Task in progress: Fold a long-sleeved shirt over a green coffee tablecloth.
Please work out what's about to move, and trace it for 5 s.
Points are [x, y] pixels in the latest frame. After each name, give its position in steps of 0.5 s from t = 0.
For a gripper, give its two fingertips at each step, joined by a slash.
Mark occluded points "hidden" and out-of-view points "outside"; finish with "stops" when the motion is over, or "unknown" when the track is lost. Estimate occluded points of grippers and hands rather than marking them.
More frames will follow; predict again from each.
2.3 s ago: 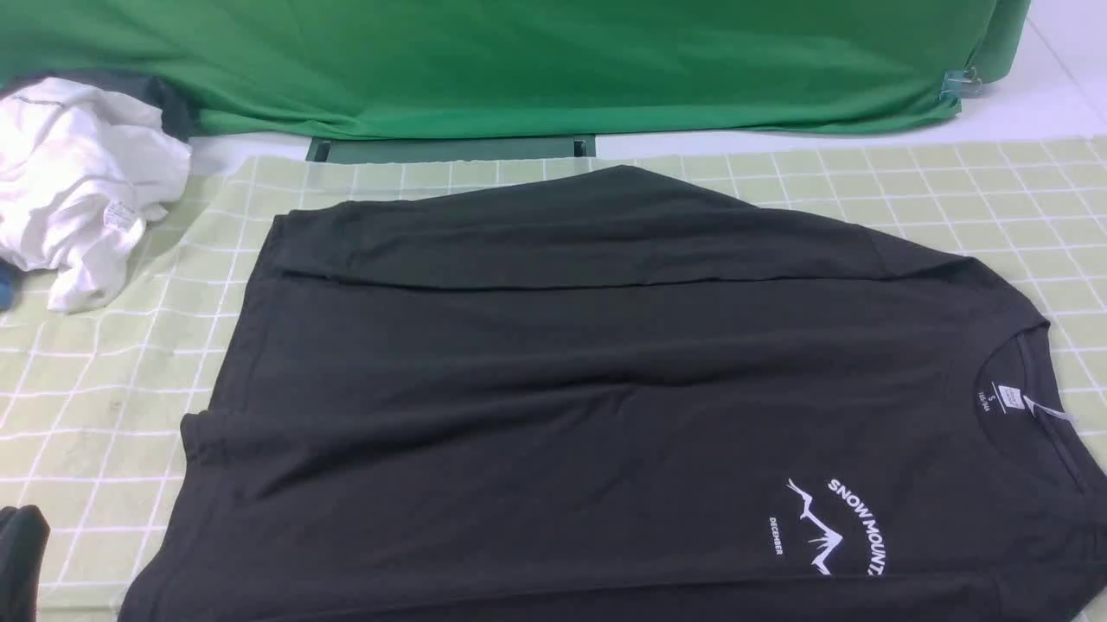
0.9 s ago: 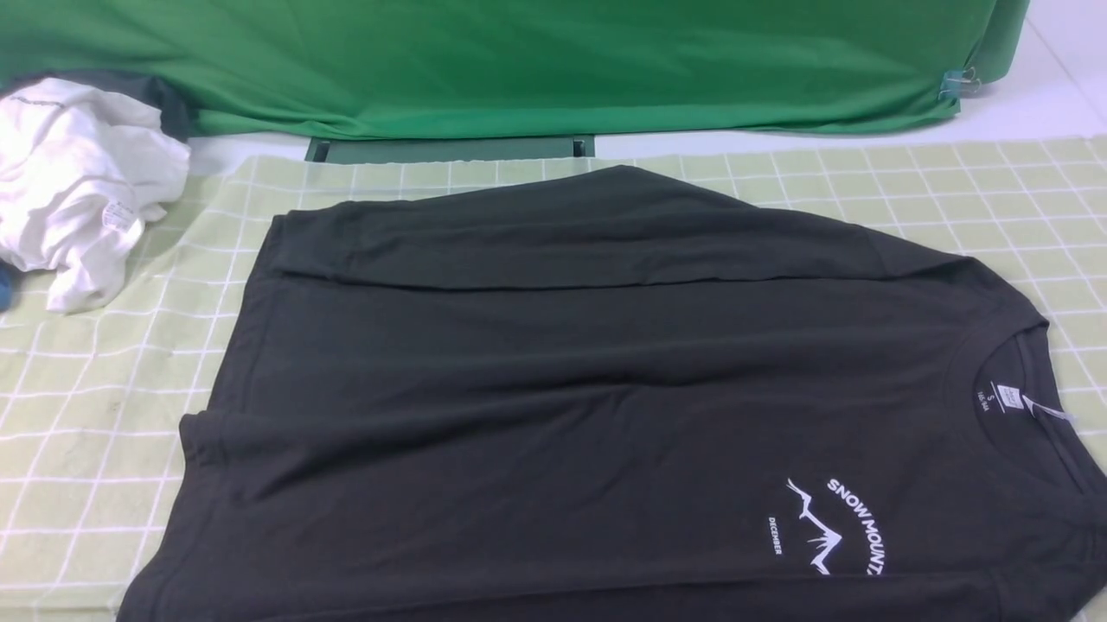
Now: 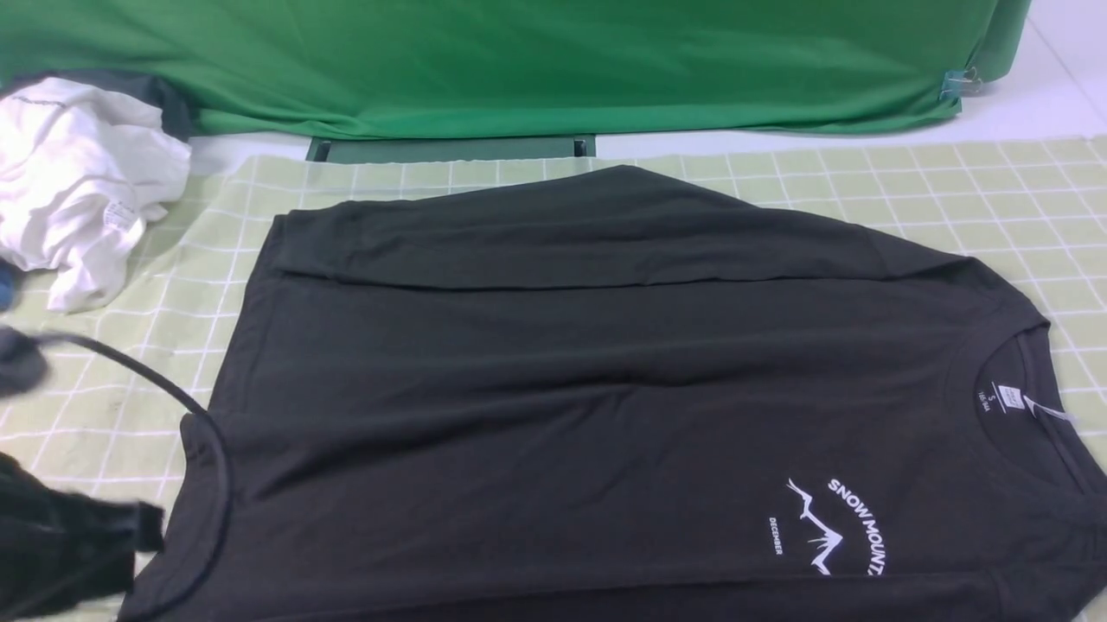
robot's left gripper: [112, 562]/[115, 562] outside outside outside outside [142, 469]/[144, 469] [180, 310]/[183, 311] [166, 317]/[207, 327] [216, 202]/[272, 204] [271, 246]/[320, 246] [297, 258]/[303, 258]
robot's right gripper: outside [1031, 362]/[1032, 361] [864, 408]/[865, 407] [846, 417]/[847, 417] [842, 405]/[843, 404] [834, 385]/[837, 383] stops

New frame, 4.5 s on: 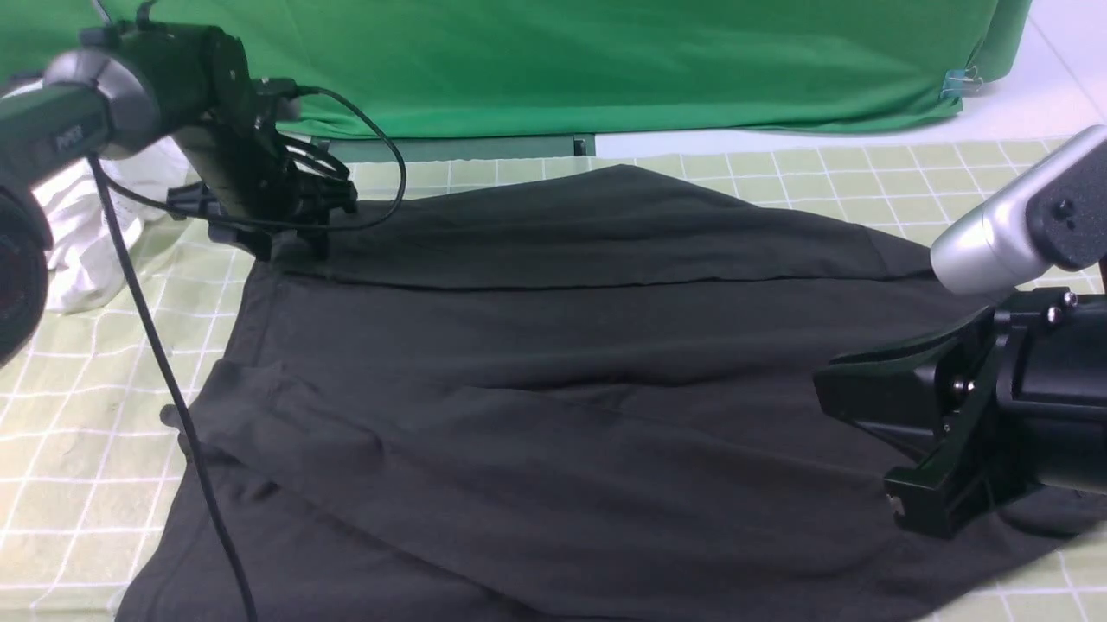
black long-sleeved shirt: [602, 418] [601, 417] [600, 417] [595, 425] [588, 435] [588, 435] [588, 435] [588, 435] [588, 435] [588, 435] [590, 399]
robot's left gripper: [272, 247]/[320, 246] [296, 258]/[301, 258] [283, 205]/[286, 205] [180, 298]/[185, 298] [177, 500]/[195, 498] outside outside outside outside outside [147, 496]/[149, 495]
robot's right gripper: [829, 386]/[840, 378] [828, 387]/[840, 377] [833, 384]/[847, 373] [944, 309]/[945, 309] [937, 314]/[938, 314] [959, 325]/[960, 325] [908, 350]/[908, 350] [891, 446]/[891, 446] outside/[815, 617] outside [777, 540]/[779, 535]

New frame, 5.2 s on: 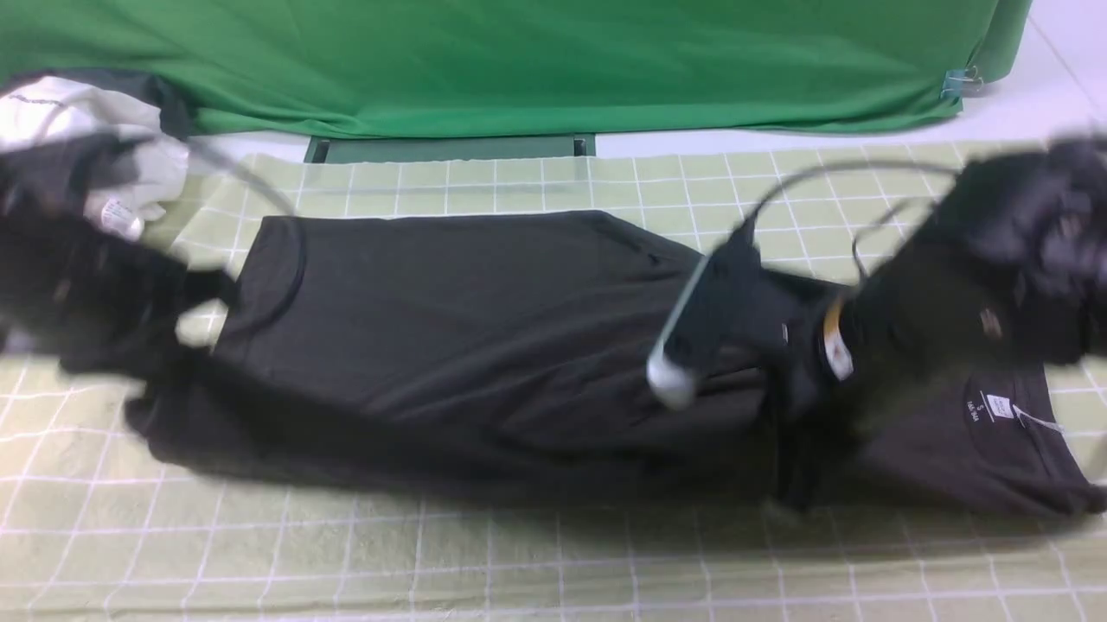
black long-sleeved shirt: [592, 375] [579, 325] [579, 312] [579, 308] stops
robot's left gripper: [175, 374]/[177, 373] [243, 219]/[245, 219] [269, 216]/[273, 215] [209, 163]/[252, 155] [516, 269]/[517, 269] [528, 269]/[529, 269] [456, 195]/[458, 195] [377, 285]/[379, 285] [292, 203]/[294, 203] [328, 273]/[329, 273] [337, 360]/[338, 360]
robot's right gripper: [775, 441]/[777, 436] [741, 255]/[743, 251] [691, 232]/[695, 226] [719, 164]/[745, 136] [871, 117]/[871, 117] [820, 132]/[820, 131] [807, 143]/[807, 143] [808, 147]/[808, 147] [807, 148]/[807, 147] [954, 217]/[958, 216] [974, 305]/[1013, 298]

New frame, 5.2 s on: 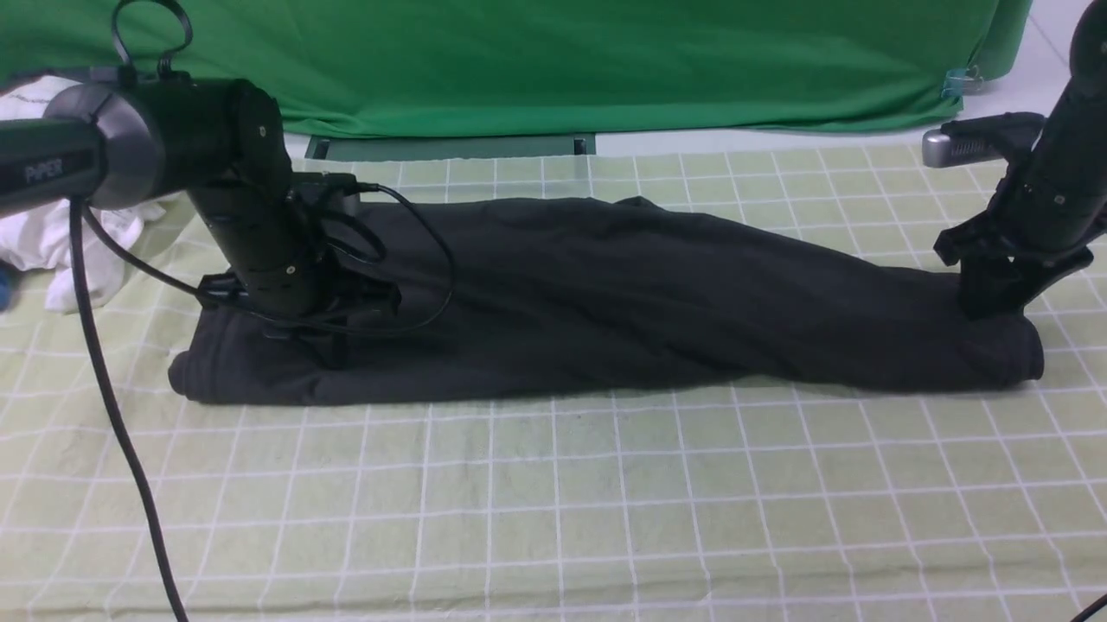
black long-sleeved shirt: [576, 302] [578, 302] [581, 305] [581, 306] [581, 306] [584, 305] [592, 302] [577, 302] [528, 305] [507, 306] [507, 306]
robot's left gripper: [335, 360]/[337, 360] [335, 361]/[337, 361] [333, 368]/[335, 368] [305, 265]/[306, 265] [252, 310]/[253, 310] [224, 301]/[226, 301] [197, 291]/[199, 291] [198, 287]/[200, 287] [198, 287]/[200, 287] [198, 287]/[200, 287] [266, 289]/[268, 289]
robot's right gripper: [965, 309]/[1002, 303] [986, 289]/[989, 288] [1006, 269]/[1020, 264] [987, 250]/[1063, 241] [950, 319]/[1020, 314] [1002, 306]/[1008, 306] [1011, 200]/[1017, 201] [668, 165]/[674, 166] [420, 209]/[426, 210] [338, 252]/[388, 259] [592, 145]/[596, 144]

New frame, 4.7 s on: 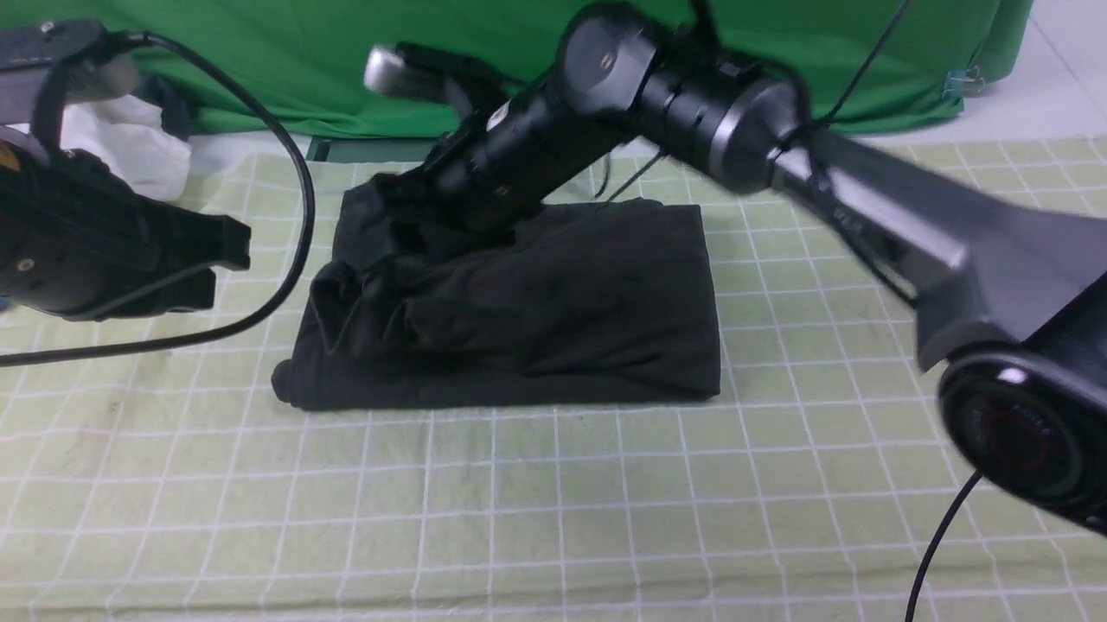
robot's left gripper: [198, 287]/[200, 287] [304, 272]/[314, 271] [331, 313]/[386, 306] [332, 323]/[334, 323] [292, 318]/[294, 319] [256, 241]/[315, 249] [314, 239]/[356, 240] [325, 274]/[358, 276] [321, 272]/[324, 273] [278, 261]/[301, 264] [299, 194]/[309, 195]
robot's right gripper: [358, 247]/[417, 244] [658, 140]/[659, 139] [746, 167]/[746, 166] [746, 167]/[747, 167] [744, 167]/[745, 167] stops

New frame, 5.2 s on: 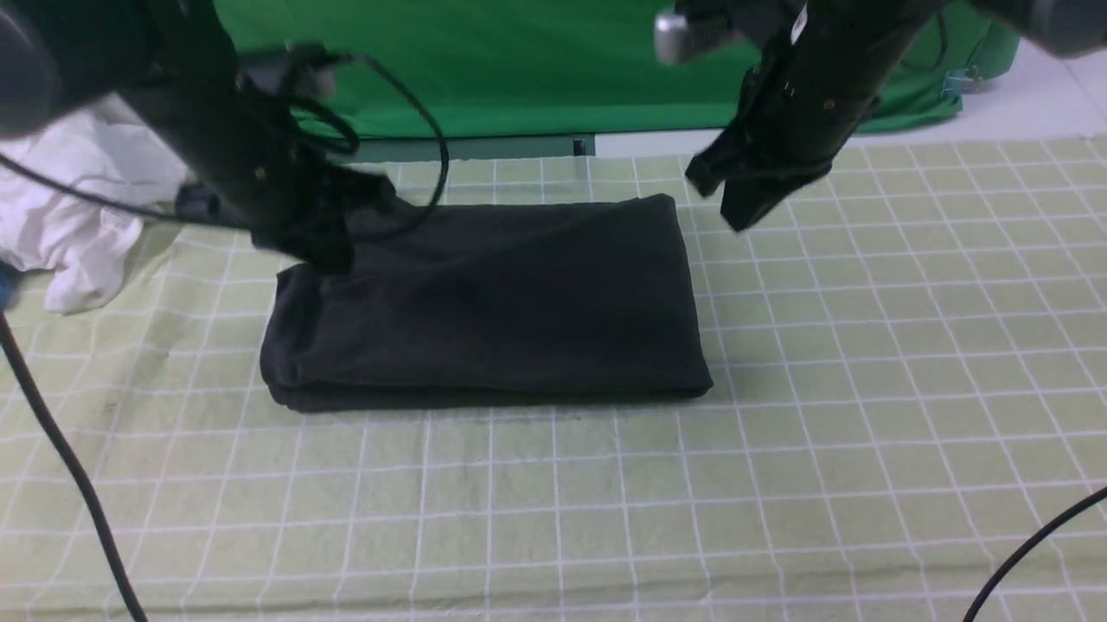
robot's left gripper: [339, 256]/[340, 256] [345, 369]/[346, 369] [279, 247]/[281, 247] [34, 275]/[37, 275] outside outside outside outside [52, 523]/[55, 524] stops
robot's right gripper: [729, 218]/[731, 217] [692, 343]/[695, 341] [779, 137]/[782, 135] outside outside outside outside outside outside outside outside

